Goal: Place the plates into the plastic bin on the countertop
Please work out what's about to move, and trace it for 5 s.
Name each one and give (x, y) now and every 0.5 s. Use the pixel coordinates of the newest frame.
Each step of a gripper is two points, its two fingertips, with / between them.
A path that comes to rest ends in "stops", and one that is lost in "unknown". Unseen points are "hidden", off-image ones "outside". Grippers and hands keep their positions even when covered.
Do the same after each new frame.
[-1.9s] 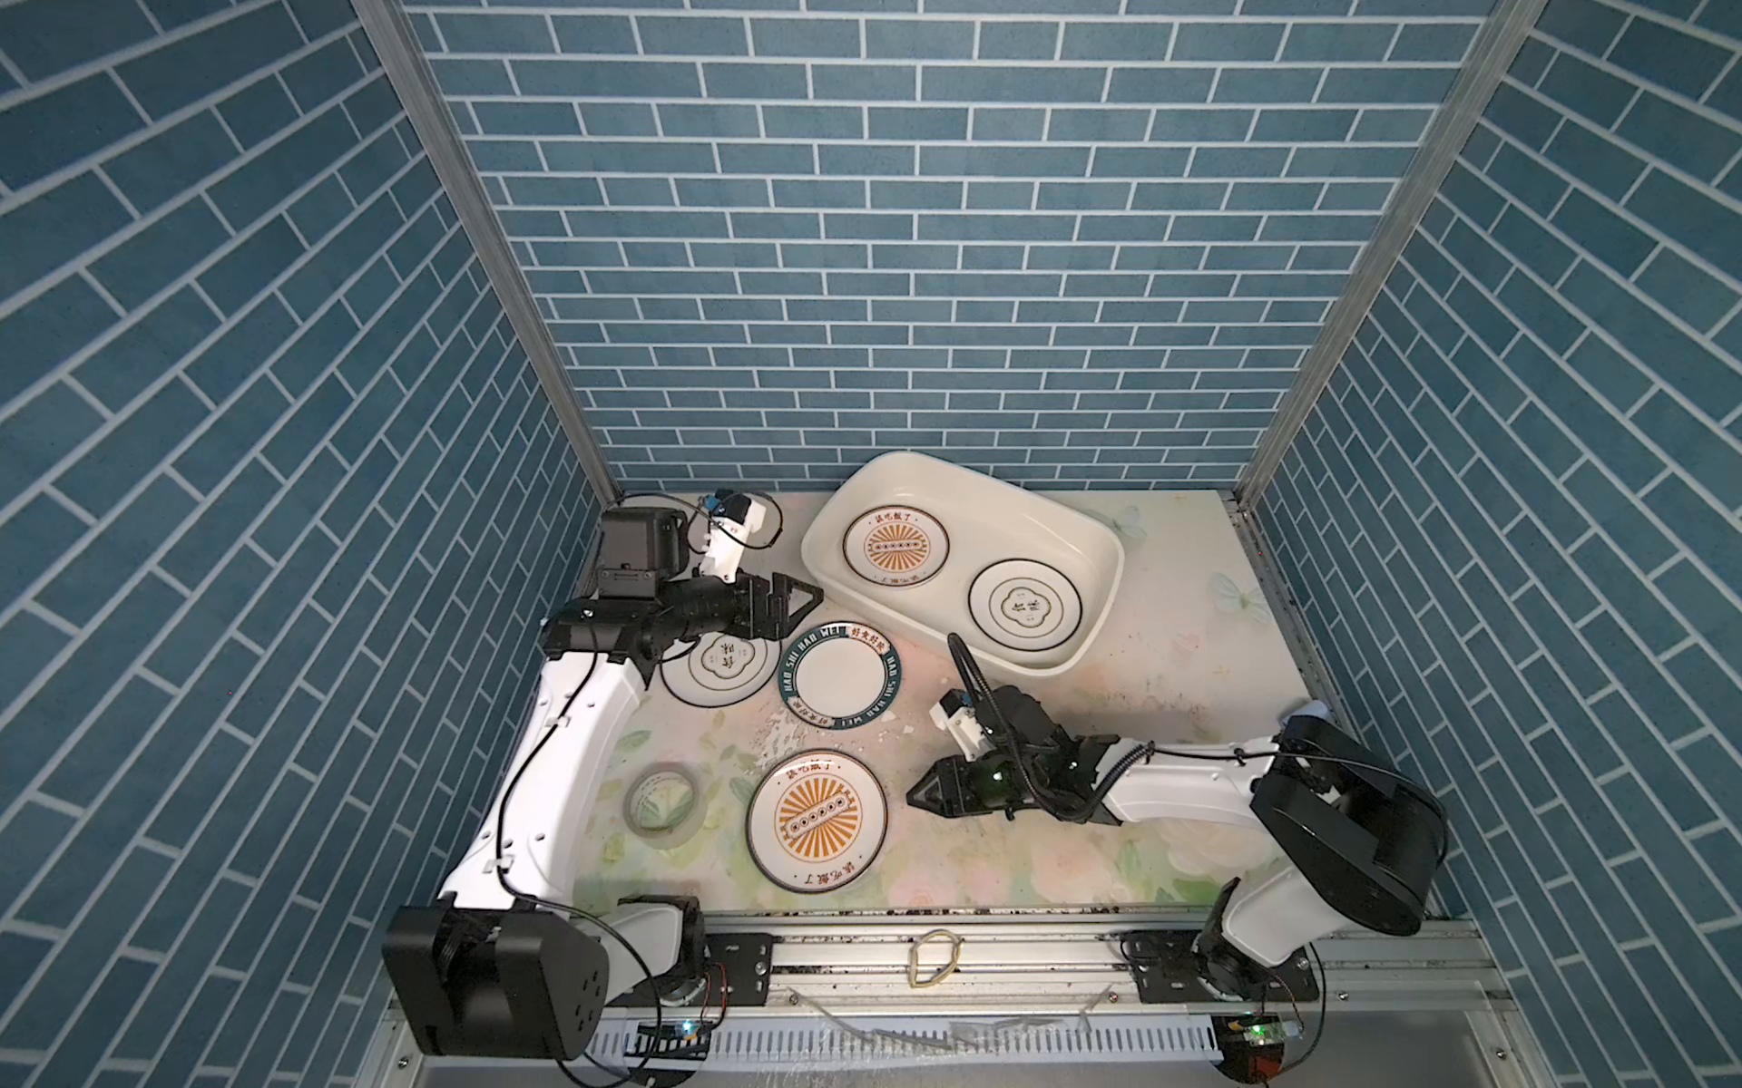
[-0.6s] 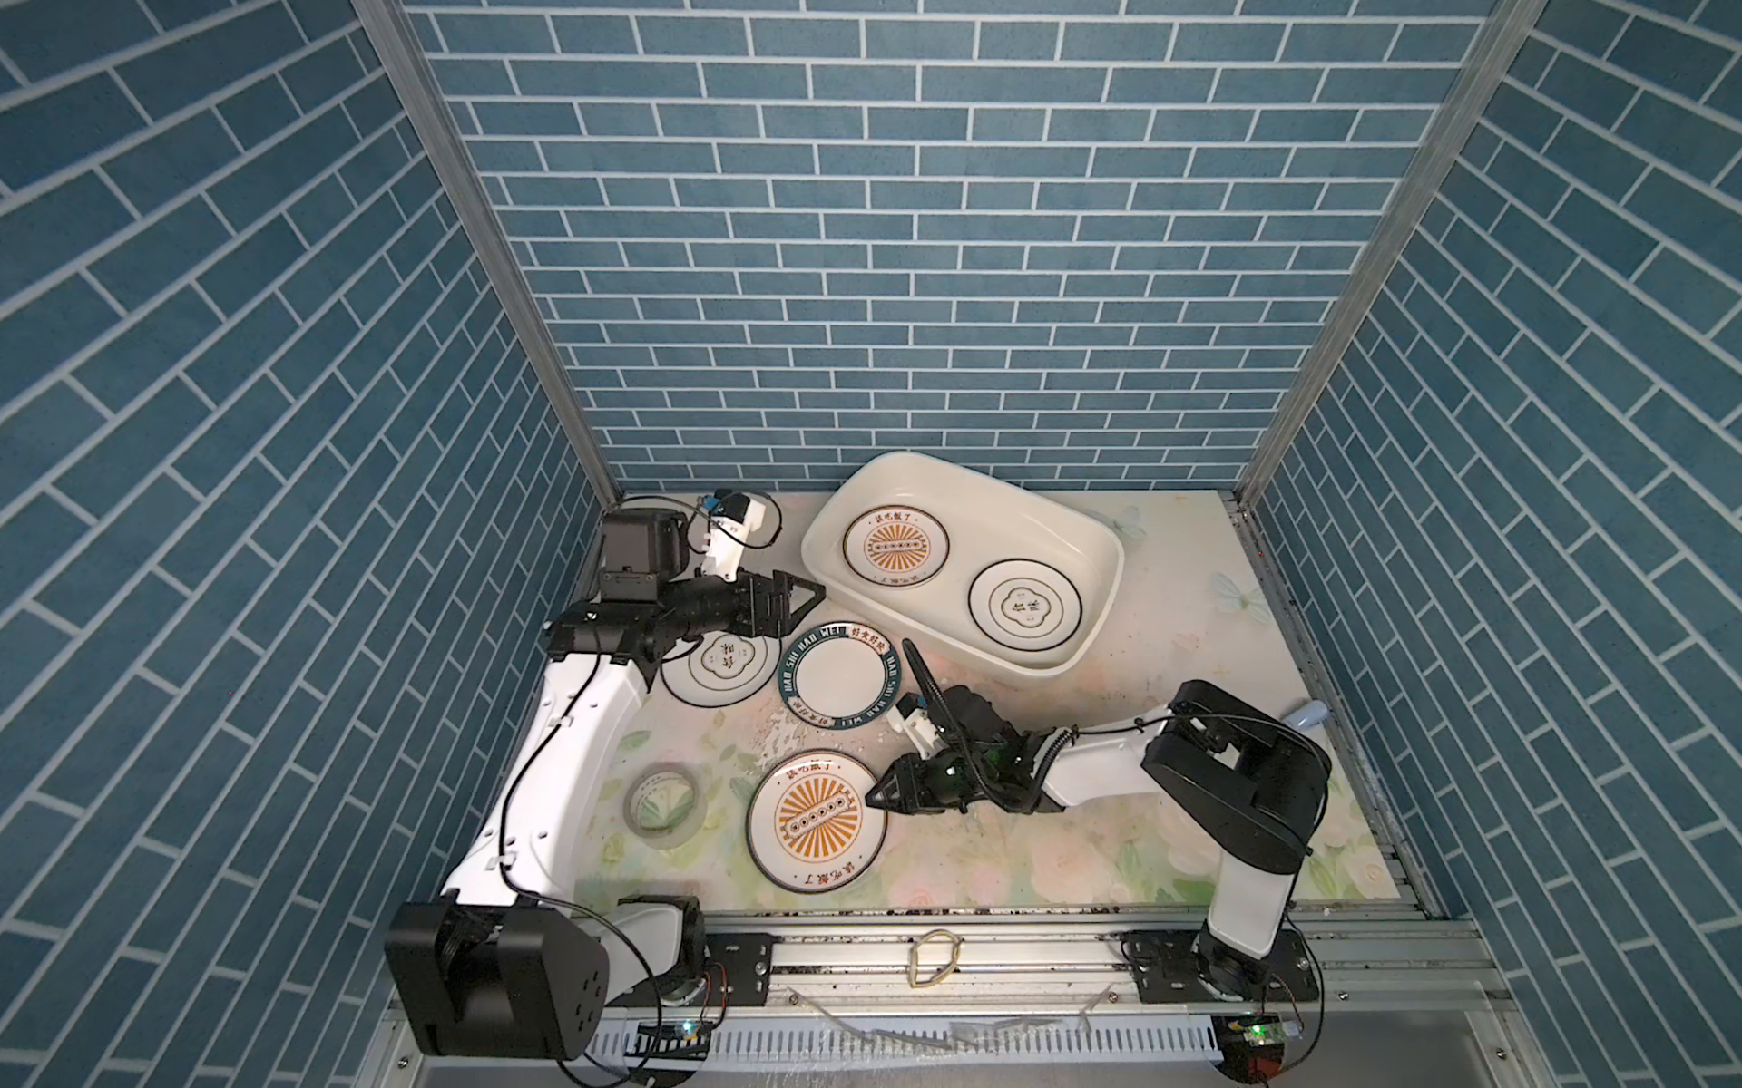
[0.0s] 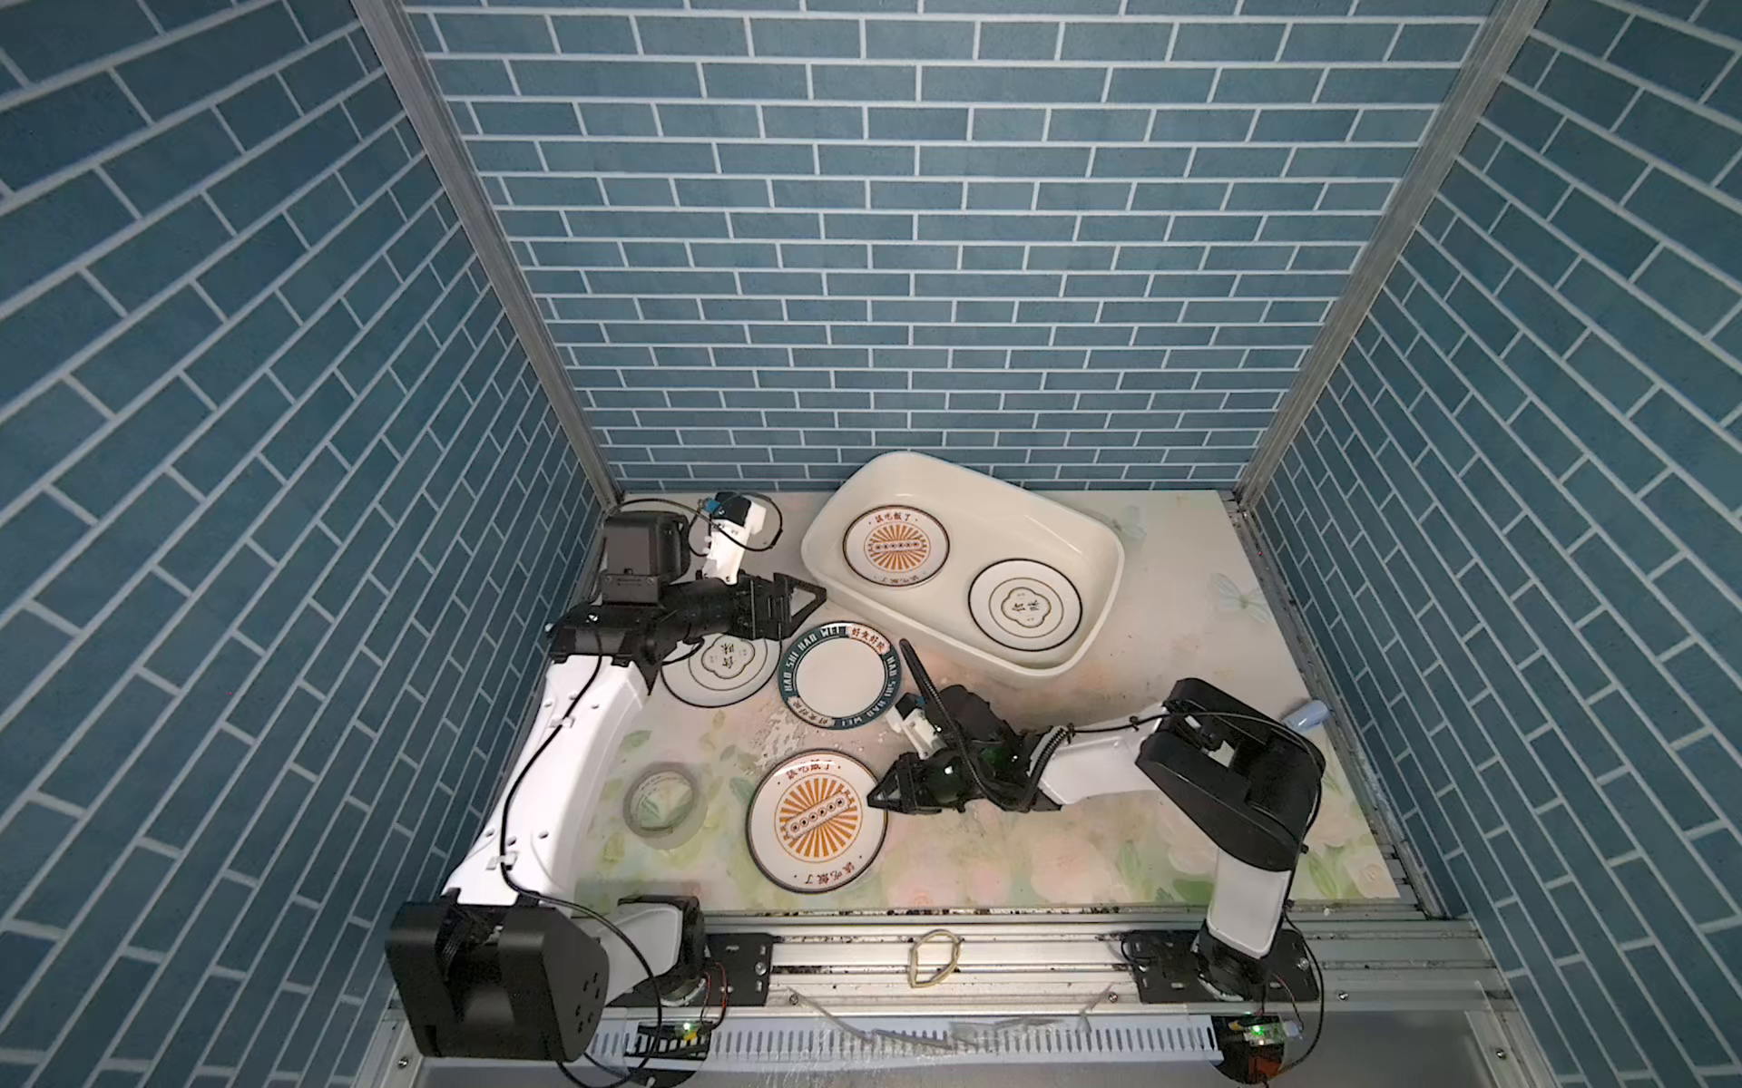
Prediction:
orange sunburst plate: (817, 819) (814, 819) (817, 812) (820, 801) (850, 751) (914, 685) (966, 637) (989, 608) (995, 593) stops
robot's left gripper: (774, 586)/(823, 594) (773, 586)/(823, 594) (773, 585)/(822, 594) (761, 569)/(813, 577) (750, 551)/(805, 566) (792, 534)/(839, 548) (836, 554)/(875, 553) (901, 586)/(933, 582) (916, 592)/(938, 588) (924, 593)/(937, 590) (932, 599)/(940, 597)
robot's right gripper: (868, 803)/(876, 803) (871, 803)/(874, 803) (868, 799)/(870, 799) (876, 782)/(877, 782) (903, 733)/(905, 733) (987, 664)/(988, 665) (1031, 647)/(1032, 647) (1058, 609)/(1059, 610) stops

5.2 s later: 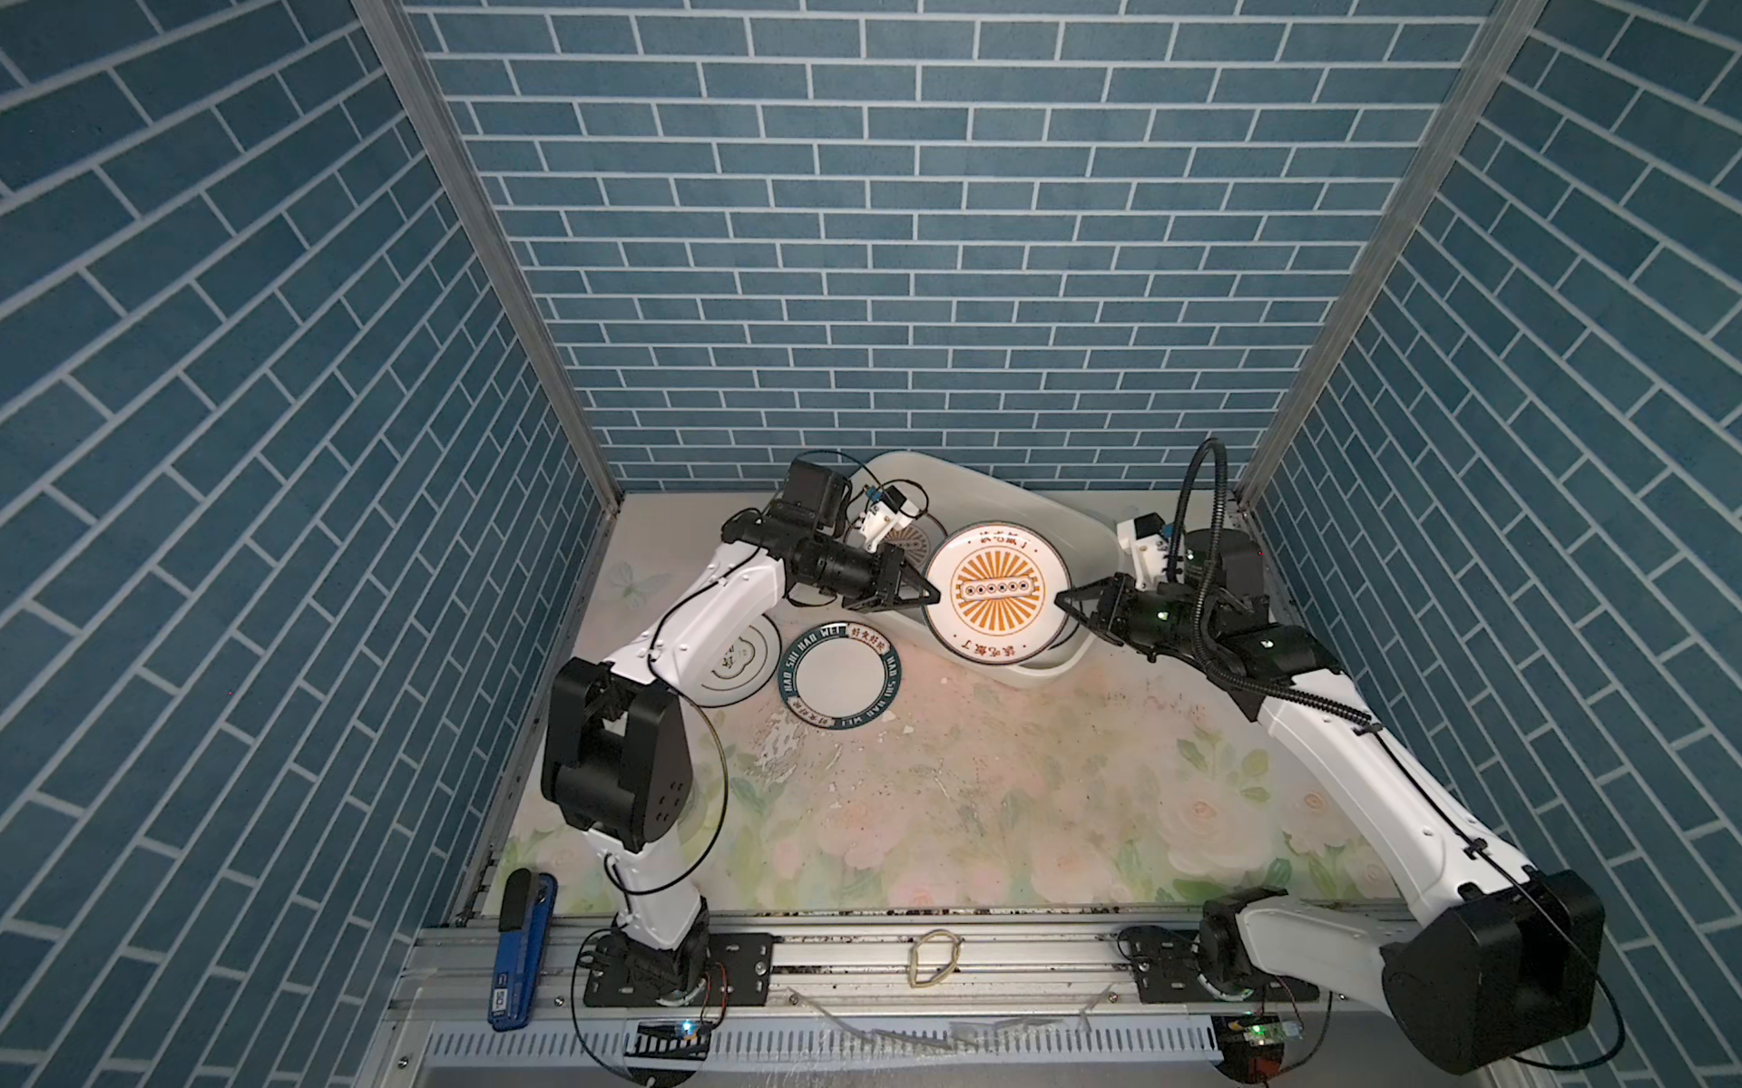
orange sunburst plate: (999, 593) (1003, 591) (1003, 585) (997, 550) (994, 540) (1000, 554) (1011, 568) (1020, 581) stops
robot's left gripper: (934, 598)/(939, 597) (940, 592)/(943, 591) (941, 589)/(943, 588) (934, 553)/(937, 553) (942, 536)/(945, 535) (953, 553)/(956, 552) (966, 568)/(969, 568) (974, 577)/(977, 576) stops
robot's right gripper: (1058, 598)/(1060, 599) (1057, 596)/(1063, 600) (1067, 587)/(1081, 596) (1133, 580)/(1147, 593) (1149, 620)/(1164, 634) (1152, 634)/(1167, 649) (1150, 639)/(1164, 654) stops

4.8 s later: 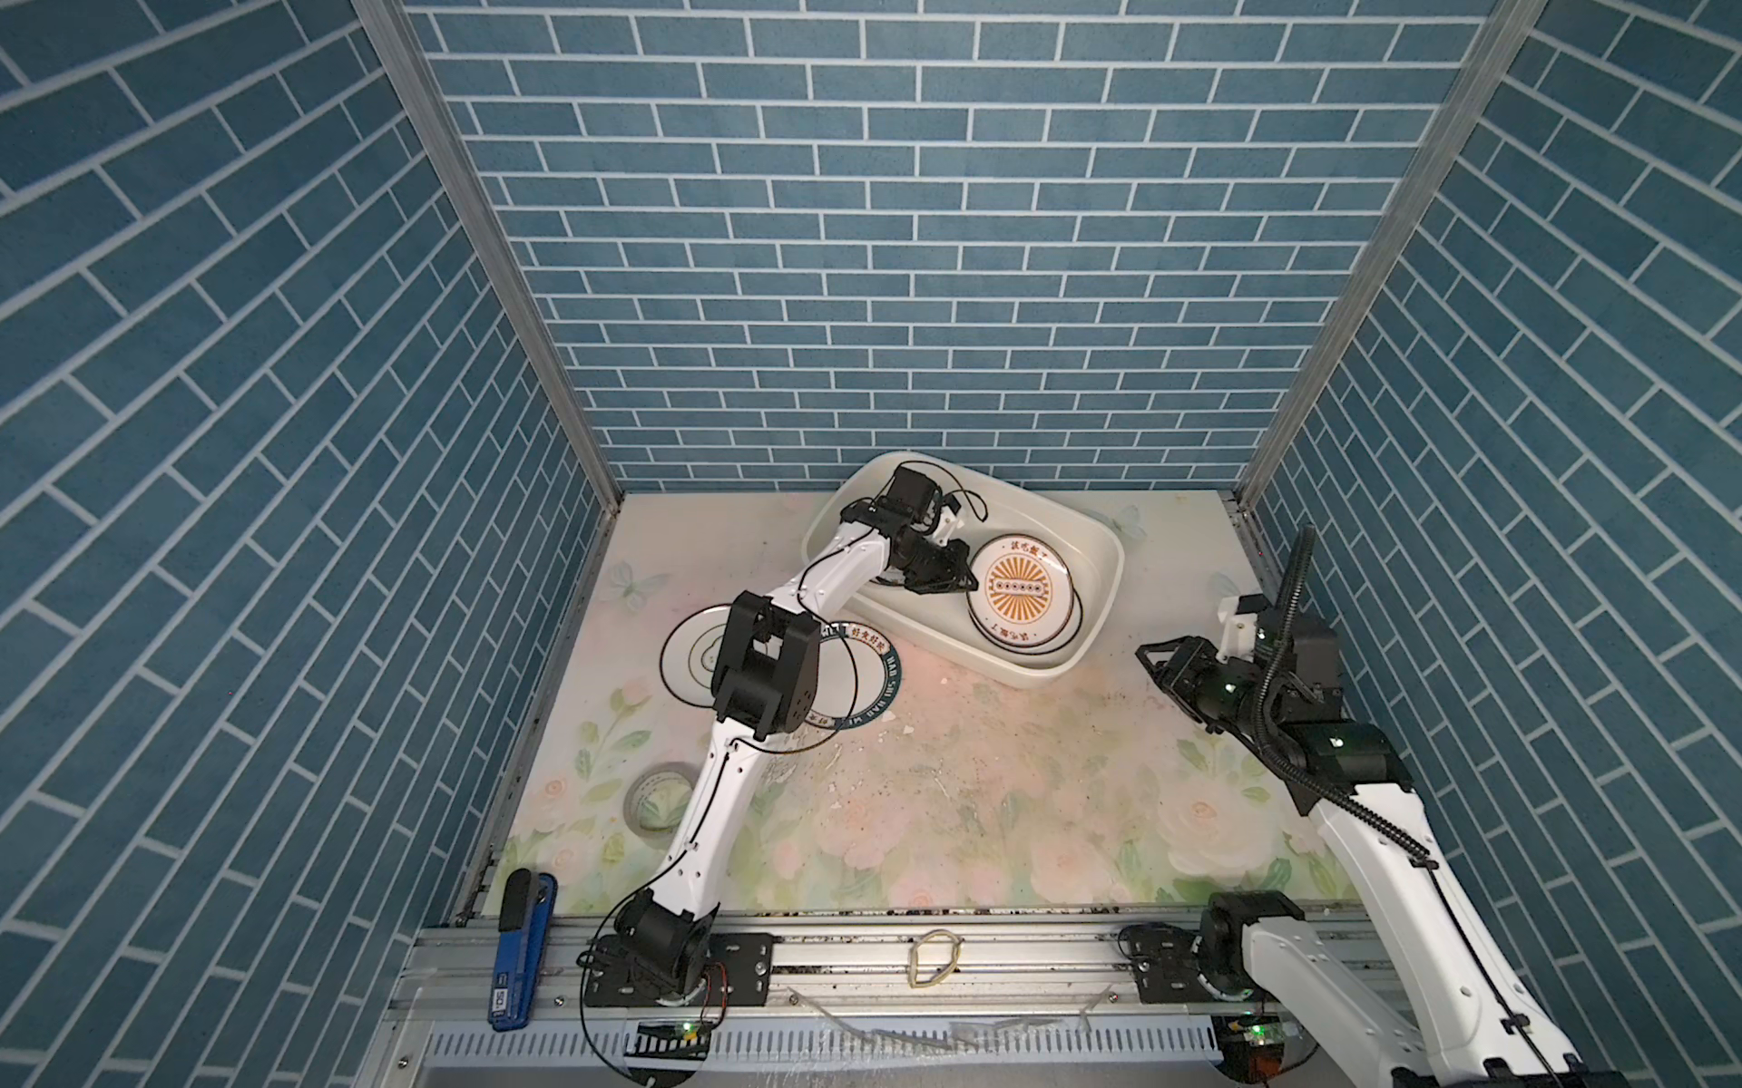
robot's left gripper: (973, 586)/(976, 585) (972, 588)/(978, 587) (971, 591)/(980, 589) (968, 591)/(985, 588) (964, 592)/(988, 588) (964, 593)/(992, 588) (956, 586)/(988, 582) (903, 485)/(952, 493) (834, 490)/(898, 510) (750, 573)/(813, 575) (753, 599)/(813, 600)
robot's right gripper: (1141, 650)/(1155, 664) (1140, 650)/(1154, 664) (1139, 649)/(1153, 663) (1139, 648)/(1153, 662) (1139, 648)/(1153, 662) (1139, 648)/(1153, 662) (1140, 647)/(1154, 662) (1133, 638)/(1148, 653) (1096, 622)/(1111, 634) (1040, 657)/(1055, 664) (942, 714)/(961, 715)

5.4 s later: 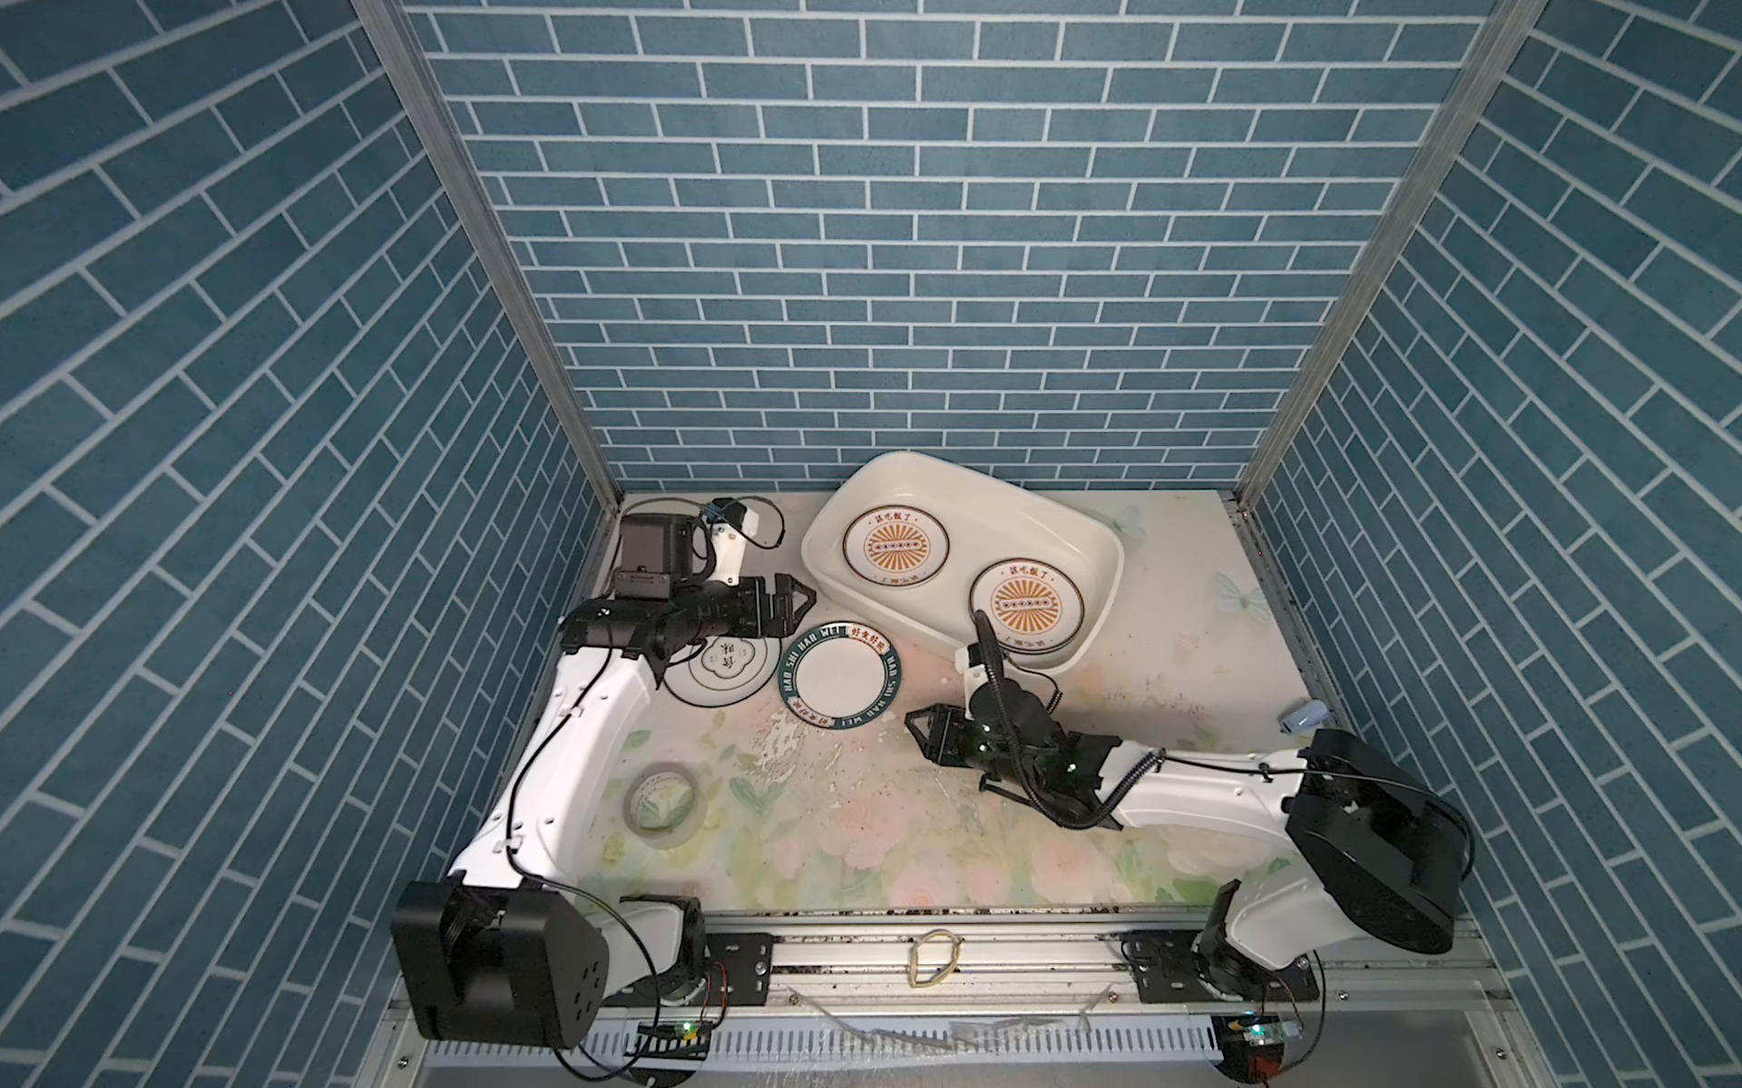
green-rimmed white plate: (838, 675) (838, 675) (838, 675) (838, 675) (838, 675) (838, 675) (838, 675) (835, 676) (833, 677) (820, 684) (802, 694)
robot's right gripper: (907, 718)/(927, 721) (879, 711)/(900, 718) (869, 714)/(888, 723) (861, 713)/(880, 724) (867, 709)/(884, 721) (867, 703)/(880, 713) (870, 706)/(877, 712) (874, 707)/(878, 710) (876, 707)/(877, 708) (871, 710)/(872, 710) (858, 715)/(859, 716)

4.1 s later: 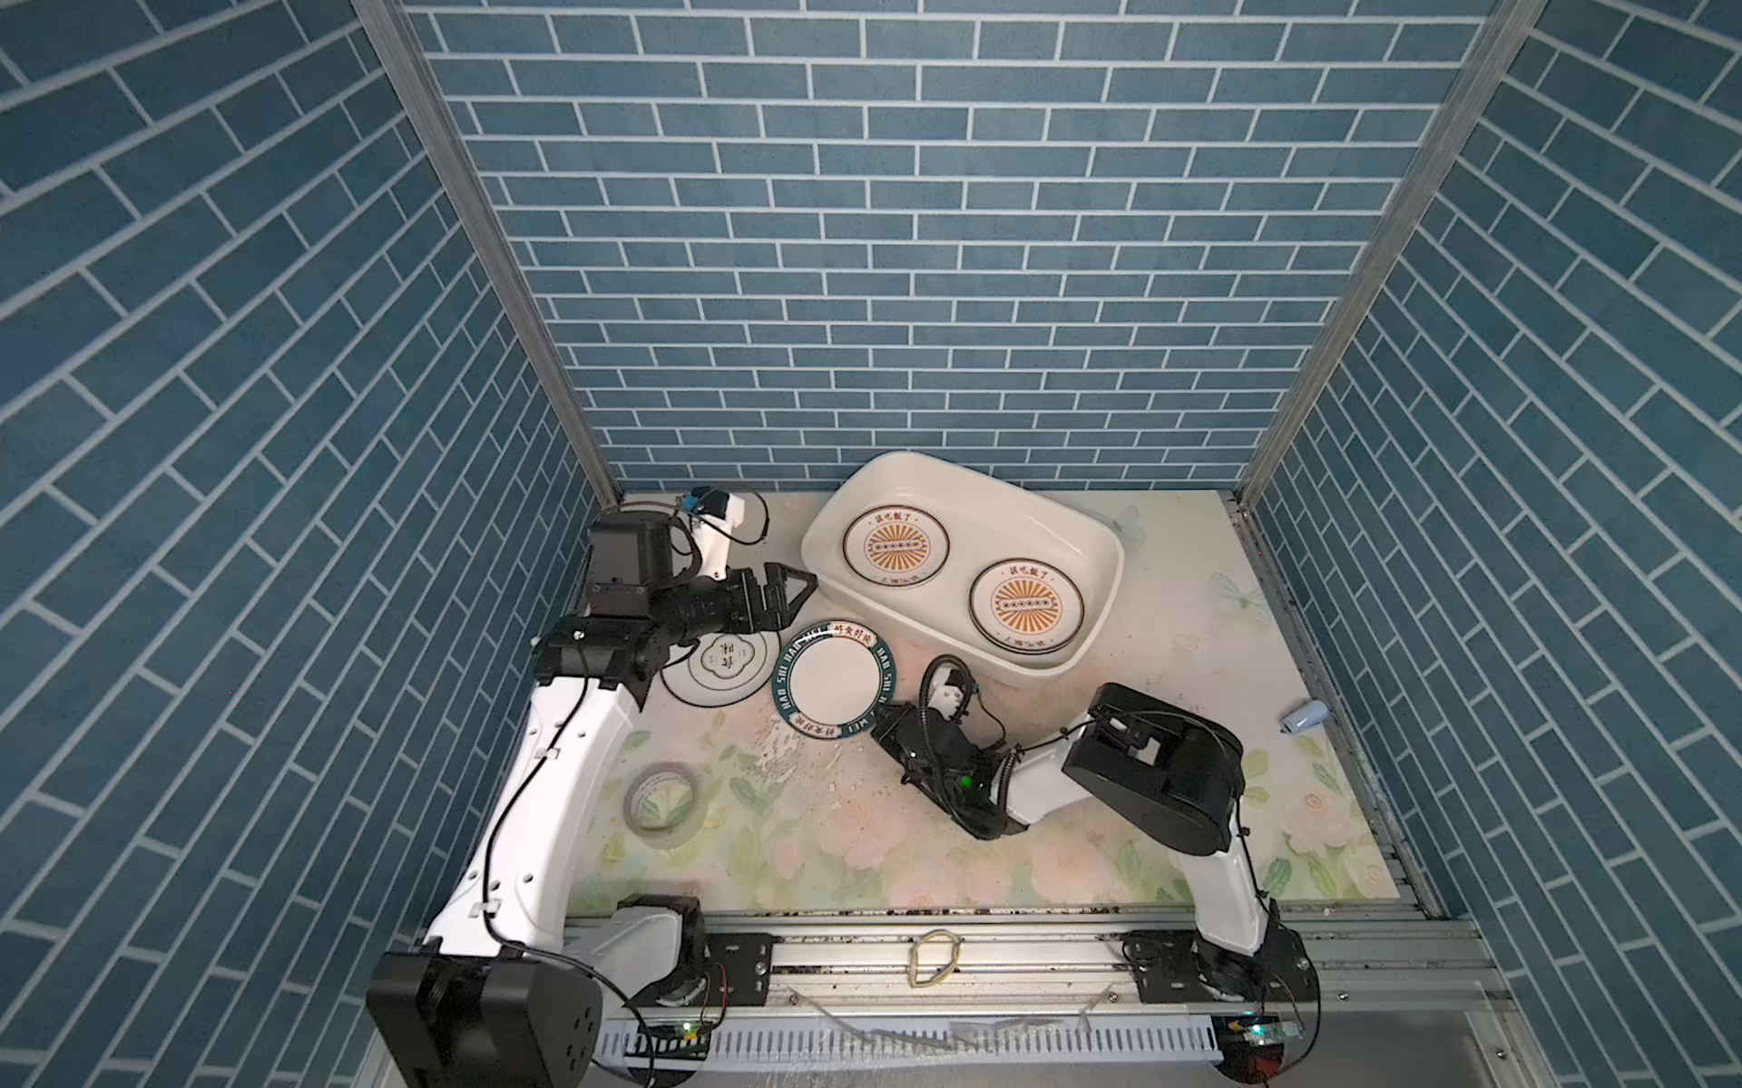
green-rimmed white plate: (833, 677) (815, 687) (797, 696) (806, 679) (856, 621) (974, 571) (1034, 566) stops
robot's left gripper: (757, 582)/(814, 580) (739, 576)/(798, 573) (723, 581)/(784, 576) (713, 577)/(777, 578) (725, 518)/(787, 537) (814, 503)/(868, 532) (873, 521)/(916, 524) (919, 558)/(962, 568) (936, 569)/(966, 576) (953, 578)/(967, 579) (964, 576)/(969, 576)
robot's right gripper: (876, 708)/(878, 709) (866, 711)/(867, 711) (854, 717)/(855, 718) (837, 706)/(838, 707) (901, 639)/(903, 640) (1032, 592)/(1033, 593) (1094, 584)/(1095, 585) stops

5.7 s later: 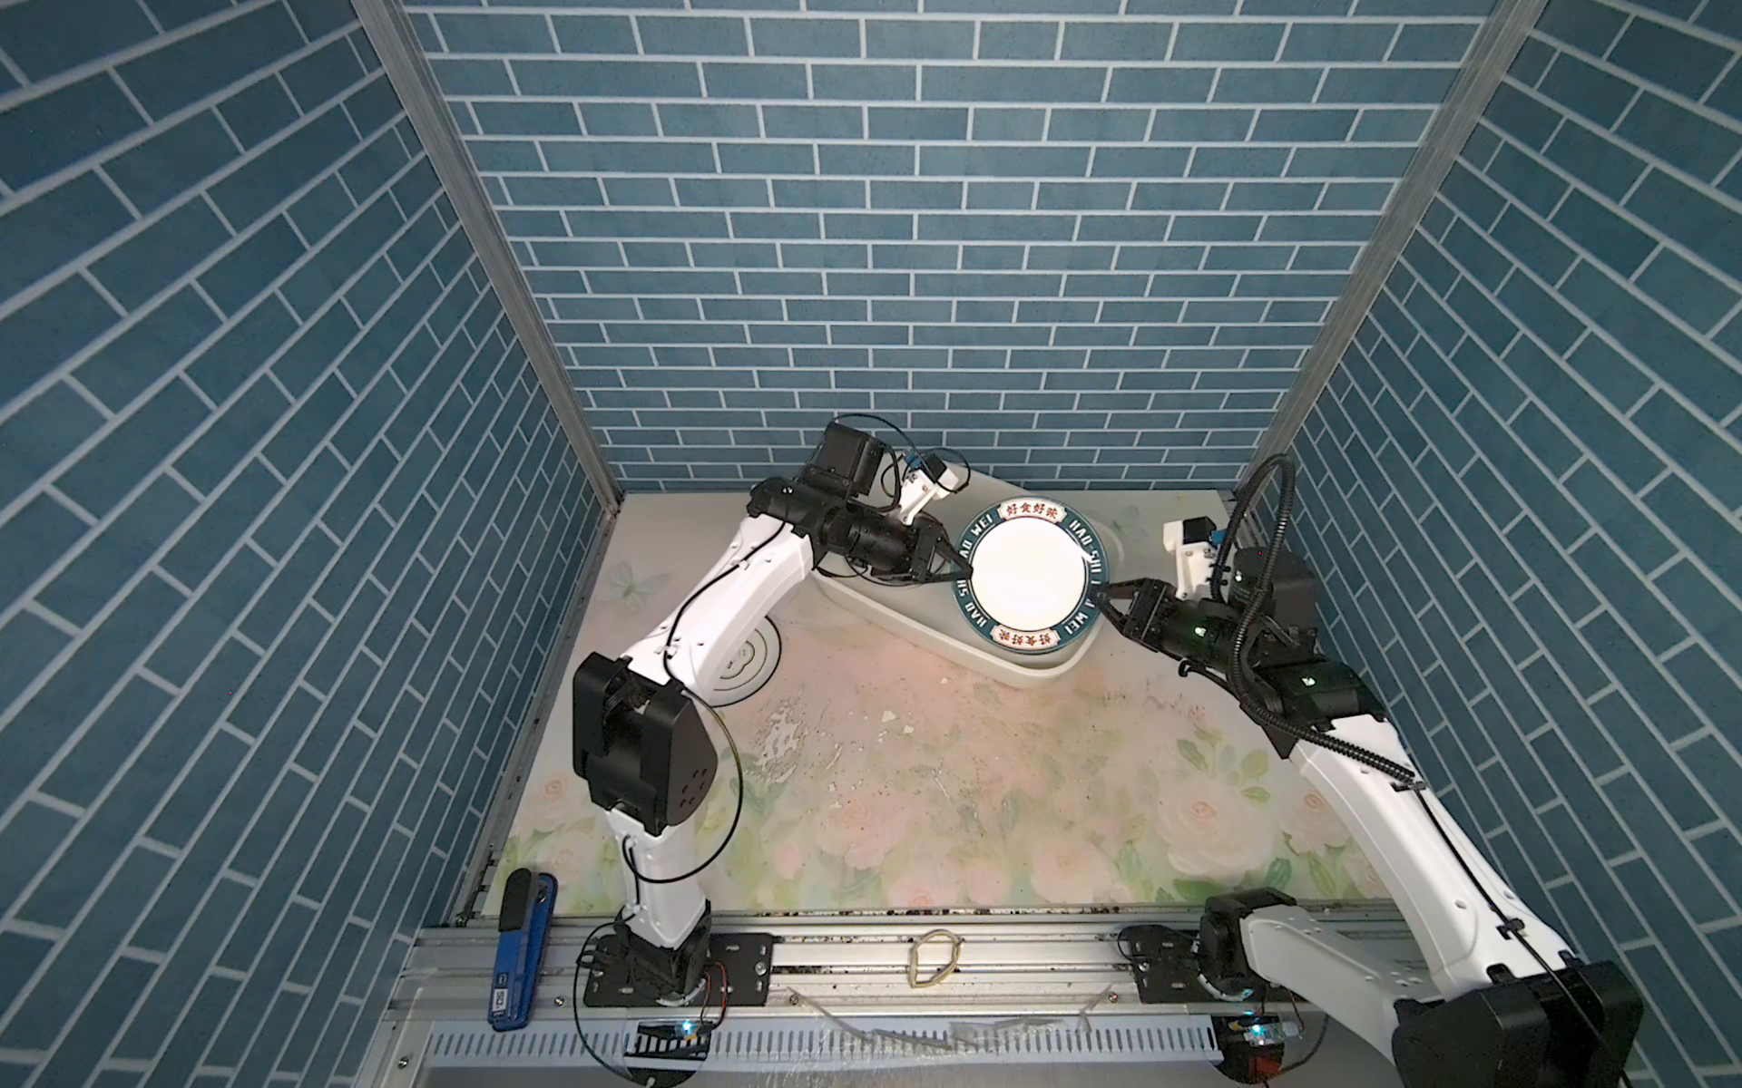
green-rimmed white plate: (1029, 574) (1021, 556) (1017, 537) (1009, 540) (1009, 546) (1017, 559) (1019, 570) (1023, 574) stops
robot's left gripper: (967, 572)/(970, 572) (959, 556)/(962, 556) (958, 536)/(961, 537) (957, 529)/(961, 529) (958, 550)/(961, 549) (970, 559)/(973, 559) (972, 568)/(975, 567) (976, 571)/(979, 571) stops
robot's right gripper: (1091, 591)/(1099, 595) (1106, 584)/(1117, 591) (1133, 589)/(1145, 597) (1141, 599)/(1154, 608) (1138, 609)/(1150, 618) (1132, 617)/(1144, 625) stops

